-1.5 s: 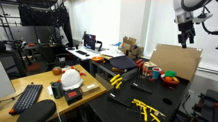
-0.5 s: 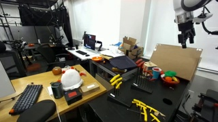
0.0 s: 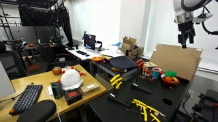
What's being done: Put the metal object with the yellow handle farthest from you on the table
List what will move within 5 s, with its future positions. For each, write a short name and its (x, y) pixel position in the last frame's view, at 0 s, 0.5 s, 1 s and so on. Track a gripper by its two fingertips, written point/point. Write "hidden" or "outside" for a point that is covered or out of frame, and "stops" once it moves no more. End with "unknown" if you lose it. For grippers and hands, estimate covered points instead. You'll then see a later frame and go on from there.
gripper: (191, 44)/(184, 48) (190, 44)/(184, 49) (175, 53)/(170, 57) (160, 65)/(156, 68) (147, 71)/(144, 74) (136, 76)/(132, 78) (127, 76)/(121, 78) (124, 75)/(115, 75) (124, 73)/(115, 71) (123, 73)/(112, 71) (122, 70)/(110, 68)

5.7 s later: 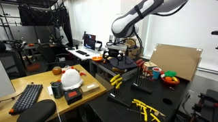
gripper: (117, 65)/(106, 64) (118, 70)/(108, 68) (120, 73)/(111, 72) (121, 77)/(112, 76) (119, 78)/(113, 77) (117, 78)/(114, 78) (116, 77)/(114, 77) (116, 71)/(114, 71) (118, 67)/(115, 67) (121, 67)/(118, 67) (125, 66)/(122, 66)

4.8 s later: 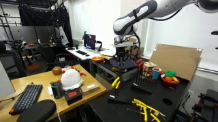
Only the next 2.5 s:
gripper: (123, 66)/(120, 67) (130, 65)/(128, 66) (143, 69)/(141, 69) (150, 74)/(147, 76) (156, 75)/(150, 79) (155, 70)/(150, 73)

